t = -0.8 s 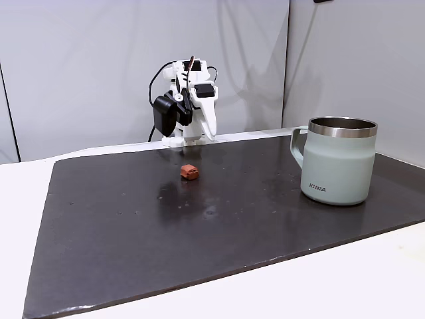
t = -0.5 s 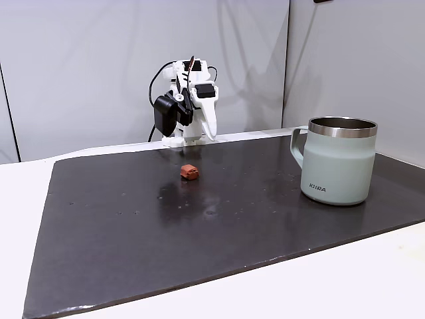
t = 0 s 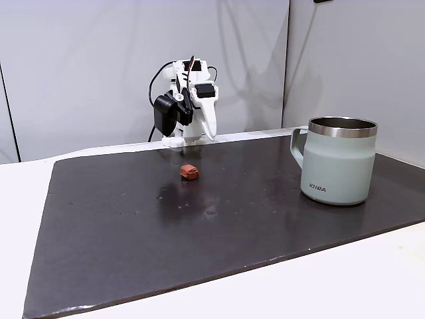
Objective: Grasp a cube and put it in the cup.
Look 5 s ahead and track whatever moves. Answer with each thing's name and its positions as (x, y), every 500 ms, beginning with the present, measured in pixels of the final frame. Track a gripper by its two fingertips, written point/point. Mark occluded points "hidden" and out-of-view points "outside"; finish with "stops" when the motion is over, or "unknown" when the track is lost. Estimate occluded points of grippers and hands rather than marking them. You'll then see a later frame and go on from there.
small red-brown cube: (189, 172) (189, 172) (189, 172) (189, 172) (189, 172) (189, 172) (189, 172) (189, 172) (183, 171) (183, 158) (189, 118)
white robot gripper: (214, 138)/(212, 140) (206, 112)/(205, 113) (195, 120)/(193, 120) (187, 129)/(184, 128) (192, 142)/(183, 139) (197, 154)/(182, 149) (199, 167)/(183, 160) (200, 178)/(184, 170) (189, 174)/(179, 169) (189, 161)/(179, 156) (195, 119)/(184, 117)

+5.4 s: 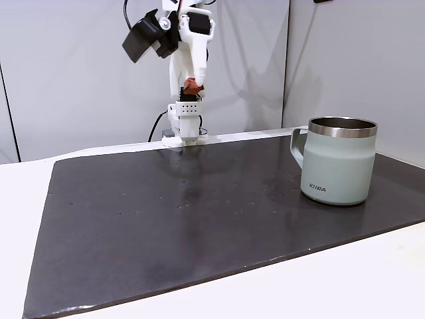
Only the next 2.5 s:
small red-brown cube: (193, 86) (249, 85) (304, 83) (338, 95) (343, 101) hidden
white robot gripper: (200, 85)/(188, 86) (257, 82)/(242, 87) (314, 78)/(296, 87) (349, 90)/(329, 100) (355, 89)/(333, 103) (354, 84)/(328, 101)

